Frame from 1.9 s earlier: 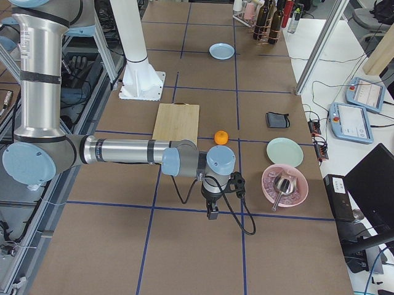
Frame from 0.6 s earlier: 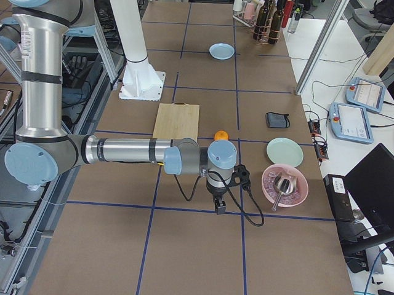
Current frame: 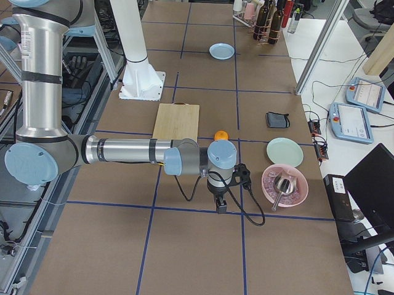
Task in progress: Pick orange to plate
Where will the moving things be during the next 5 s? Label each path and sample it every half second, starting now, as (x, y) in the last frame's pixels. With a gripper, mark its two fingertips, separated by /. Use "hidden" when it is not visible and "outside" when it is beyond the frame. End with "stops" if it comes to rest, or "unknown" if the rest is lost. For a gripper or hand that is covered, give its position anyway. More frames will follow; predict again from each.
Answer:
light blue plate: (222, 51) (222, 51) (222, 51) (222, 51) (221, 51) (221, 52) (224, 54) (227, 57) (224, 69) (222, 80) (220, 88)
robot's left gripper: outside (227, 10)/(221, 14) (223, 26)/(221, 30) (222, 40)/(222, 43) (221, 43)/(221, 46) (221, 46)/(221, 47) (222, 46)/(222, 46) (228, 55)/(228, 55) (221, 75)/(221, 76) (218, 80)/(219, 80) (221, 69)/(220, 73)

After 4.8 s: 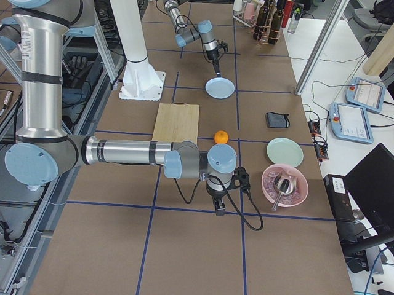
orange: (221, 138) (221, 138) (221, 138) (221, 138) (221, 138) (221, 138) (221, 138) (221, 138) (221, 138) (221, 137) (222, 128)
robot's left gripper: (219, 75)/(219, 79) (228, 46)/(224, 53) (238, 10)/(231, 17) outside/(222, 3) outside stops
robot's right gripper: (213, 190)/(217, 211) (213, 189)/(218, 211) (214, 181)/(219, 202) (219, 173)/(226, 193) (229, 157)/(237, 176) (232, 140)/(239, 156) (229, 125)/(234, 139) (224, 127)/(229, 139) (221, 132)/(225, 143) (219, 133)/(224, 145) (222, 124)/(225, 133)

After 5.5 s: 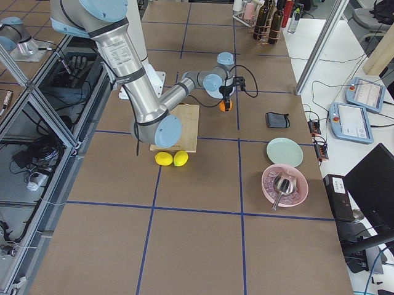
orange: (225, 105) (223, 95) (220, 85) stops
robot's right gripper: (227, 92)/(228, 100) (226, 79)/(226, 86) (221, 83)/(221, 89) (220, 83)/(220, 90) (226, 82)/(227, 91) (241, 95)/(245, 107) (245, 133)/(254, 148) (227, 174)/(232, 194) (208, 191)/(210, 213) (205, 192)/(205, 214) (203, 193)/(204, 214)

